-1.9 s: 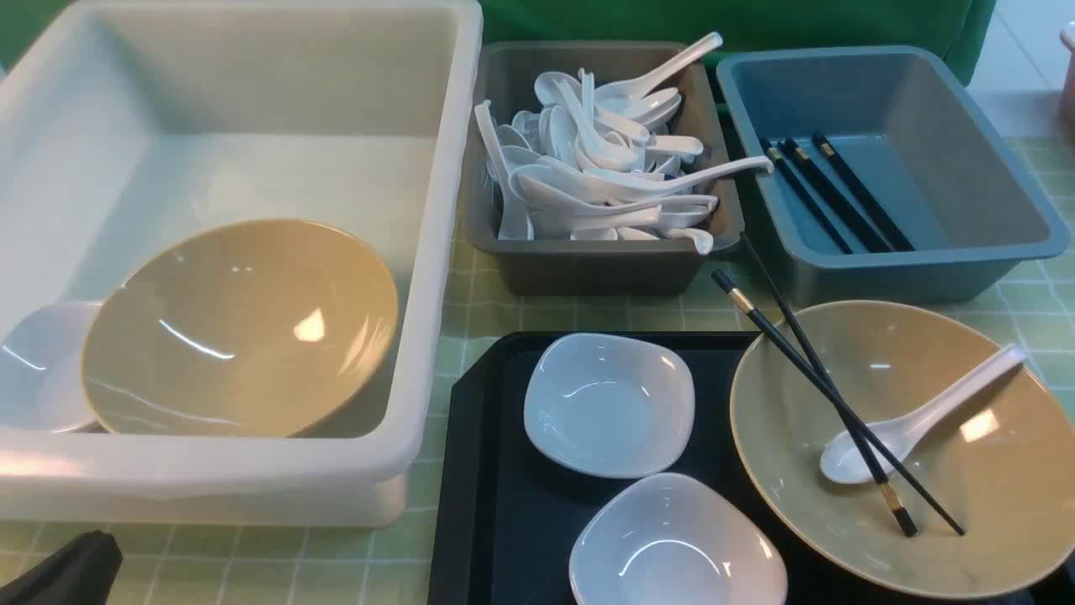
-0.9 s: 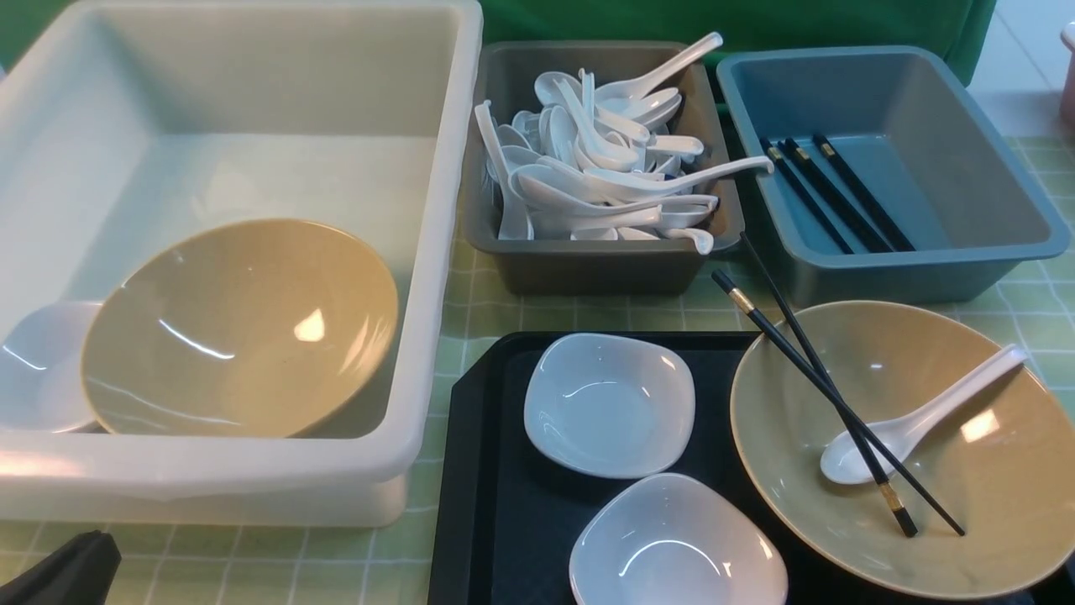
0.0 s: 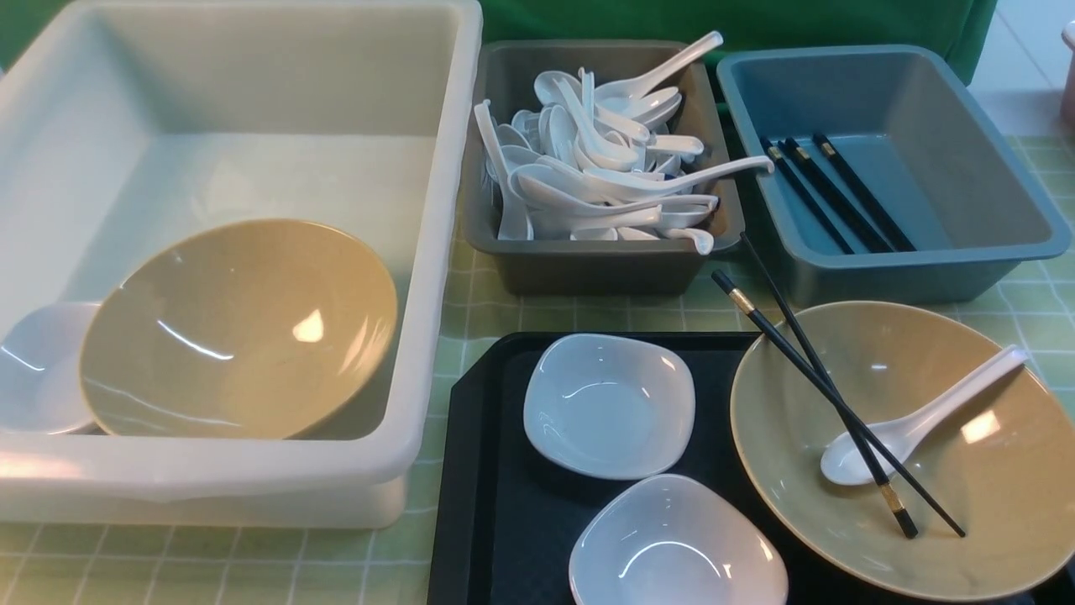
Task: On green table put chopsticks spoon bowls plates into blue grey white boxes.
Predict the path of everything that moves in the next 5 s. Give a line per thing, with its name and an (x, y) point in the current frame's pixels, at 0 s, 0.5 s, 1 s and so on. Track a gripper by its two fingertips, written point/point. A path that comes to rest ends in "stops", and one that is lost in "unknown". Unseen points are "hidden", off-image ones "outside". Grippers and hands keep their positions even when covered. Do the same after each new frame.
black chopstick with gold bands: (815, 402) (815, 402) (815, 402) (815, 402) (842, 372) (893, 111) (854, 106) (827, 196) (823, 215) stops
black chopstick with gold bands: (840, 395) (840, 395) (840, 395) (840, 395) (857, 375) (899, 128) (858, 118) (835, 196) (833, 212) stops
robot's left gripper: outside outside (277, 294)/(277, 294) (446, 369)/(447, 369) (446, 356)/(446, 356) (476, 347)/(476, 347) (555, 336)/(555, 336) (542, 325)/(542, 325) (427, 318)/(427, 319) (361, 329)/(361, 329) (363, 336)/(363, 336)
robot's right gripper: outside outside (993, 321)/(1024, 315) (819, 380)/(858, 353) (817, 363)/(822, 360) (876, 54)/(883, 53) (836, 103)/(842, 102) (857, 52)/(893, 47) (859, 150)/(877, 100) (984, 402)/(970, 354) (957, 420)/(935, 378)

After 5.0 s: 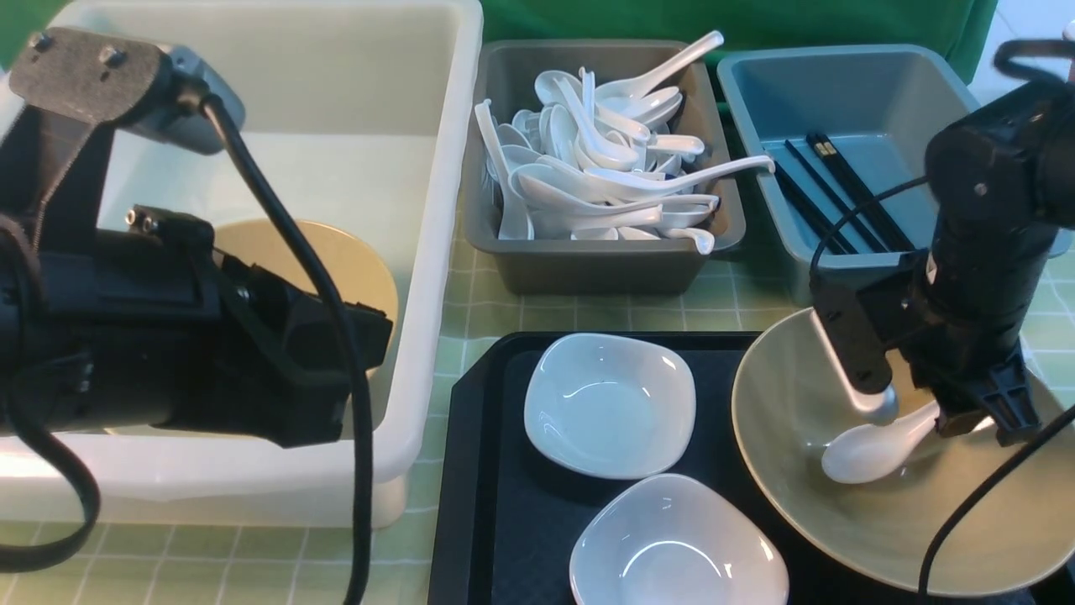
white soup spoon: (912, 423) (915, 395) (658, 74) (605, 77) (599, 112) (596, 133) (596, 133) (596, 133) hidden hidden (596, 133)
large tan bowl: (909, 449) (910, 447) (910, 445) (910, 445) (910, 445) (910, 445) (910, 445) (904, 451) (761, 214) (436, 188) (218, 238)
robot's left gripper: (363, 336)/(363, 336) (363, 336)/(363, 336) (365, 325)/(365, 325) (363, 345)/(363, 345) (374, 378)/(374, 378) (552, 398)/(554, 399) (687, 351)/(754, 364) (746, 376)/(750, 377) (606, 138)/(609, 137) (126, 142)/(127, 140) (55, 296)/(57, 294)
robot's right gripper: (957, 420)/(935, 378) (946, 390)/(938, 373) (666, 99)/(677, 91) (611, 85)/(634, 80) outside (1005, 301)/(1008, 298) outside outside (1048, 401)/(1050, 397) (792, 315)/(794, 309) (771, 312)/(773, 305)

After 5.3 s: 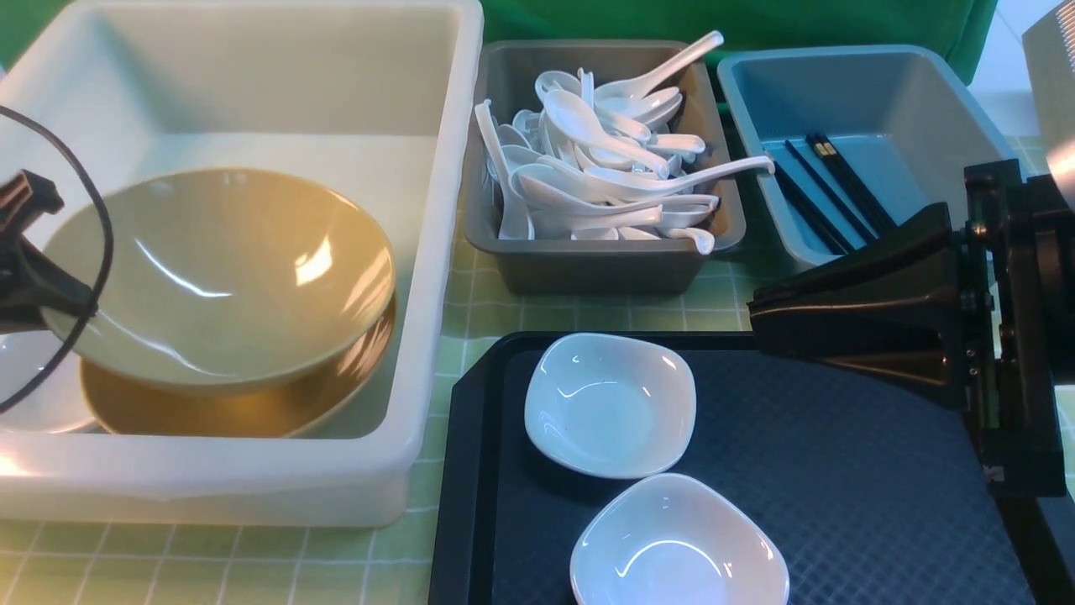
large tan bowl: (217, 276) (231, 316) (236, 323) (237, 323) (237, 323) (235, 322) (230, 318) stops
small white dish: (608, 405) (608, 405) (608, 405) (608, 405) (608, 405) (614, 396) (587, 356) (320, 338) (53, 320) (7, 330) (16, 346)
robot's left gripper: (72, 314)/(74, 312) (49, 357)/(80, 334) (23, 235)/(96, 193) (525, 308)/(591, 324) (524, 332)/(582, 352) (528, 380)/(559, 388) (553, 275)/(555, 276) (16, 28)/(19, 27) outside outside outside
robot's right gripper: (771, 312)/(773, 304) (771, 312)/(774, 301) (777, 331)/(781, 318) (820, 355)/(826, 339) (830, 376)/(837, 354) (831, 386)/(838, 362) (831, 390)/(838, 363) (791, 290)/(791, 284) (745, 324)/(744, 319) (745, 329)/(745, 324) (747, 336)/(746, 331)

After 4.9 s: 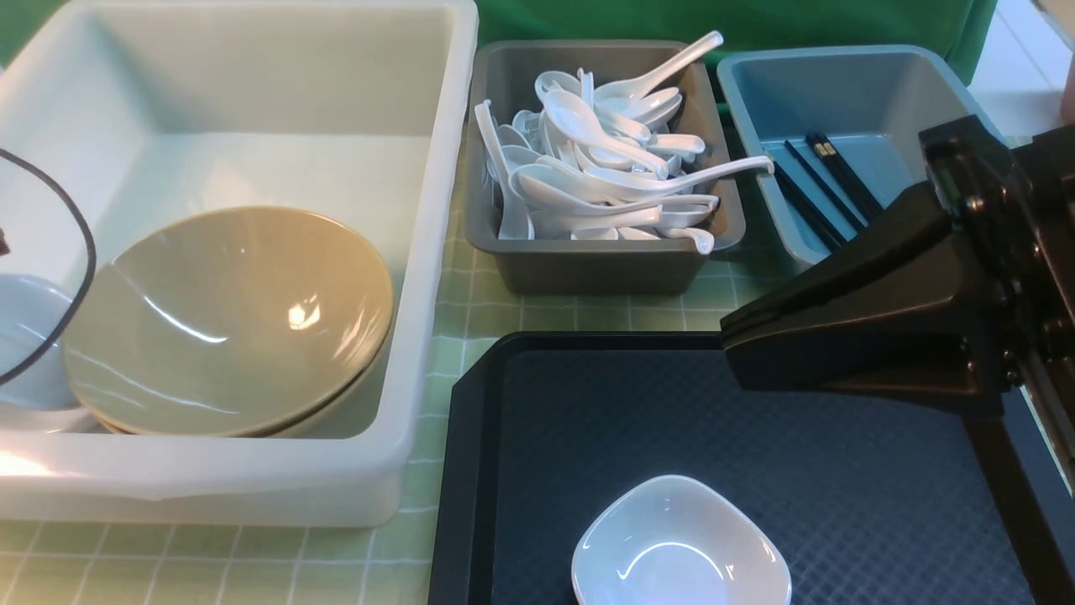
small white dish: (13, 343) (24, 355) (29, 361) (29, 361) hidden hidden (29, 361) stops
small white dish: (680, 558) (680, 558) (680, 558) (680, 558) (623, 509) (450, 361) (277, 213) (0, 296) (6, 354) (13, 355) (25, 358)
robot's left gripper: outside outside outside/(55, 173) (568, 405)/(629, 443) (608, 500)/(646, 524) (634, 398)/(635, 399) (195, 211)/(197, 210) outside outside outside (10, 232)/(101, 191)
robot's right gripper: (747, 336)/(746, 331) (747, 338)/(746, 330) (818, 333)/(819, 324) (969, 344)/(972, 330) (1025, 409)/(1027, 388) (1004, 436)/(1007, 414) (831, 359)/(832, 354) (777, 356)/(777, 352) (777, 365)/(777, 360) (775, 362)/(776, 356) (873, 245)/(878, 240)

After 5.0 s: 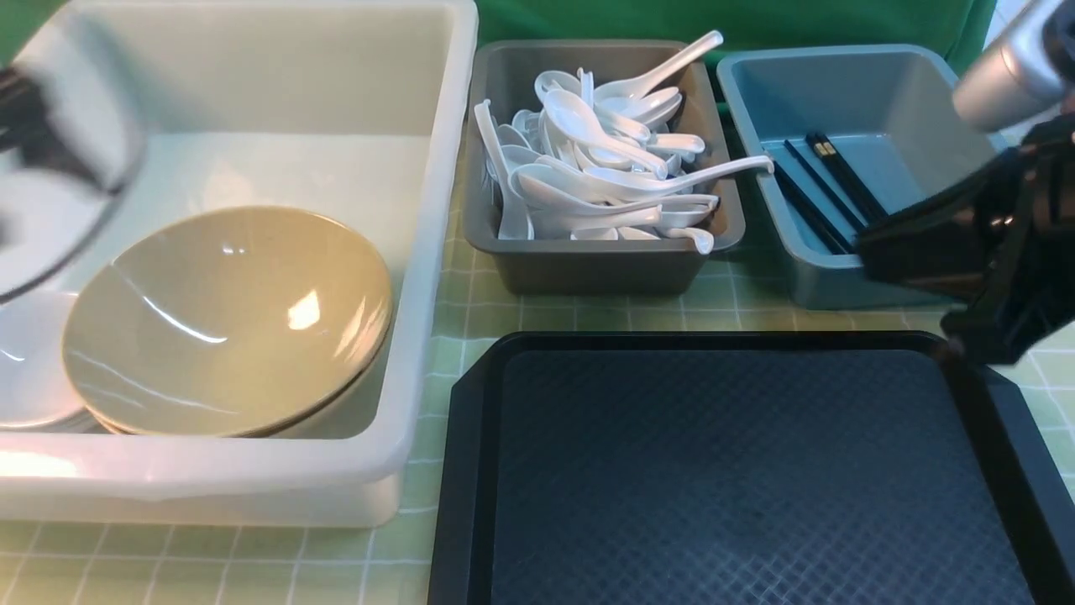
robot's left gripper: (10, 232)/(101, 191) (266, 275)/(266, 275) outside outside (91, 488)/(91, 488) (102, 553)/(102, 553) stops
robot's right gripper: (873, 245)/(878, 240) outside outside outside outside outside outside outside outside outside outside

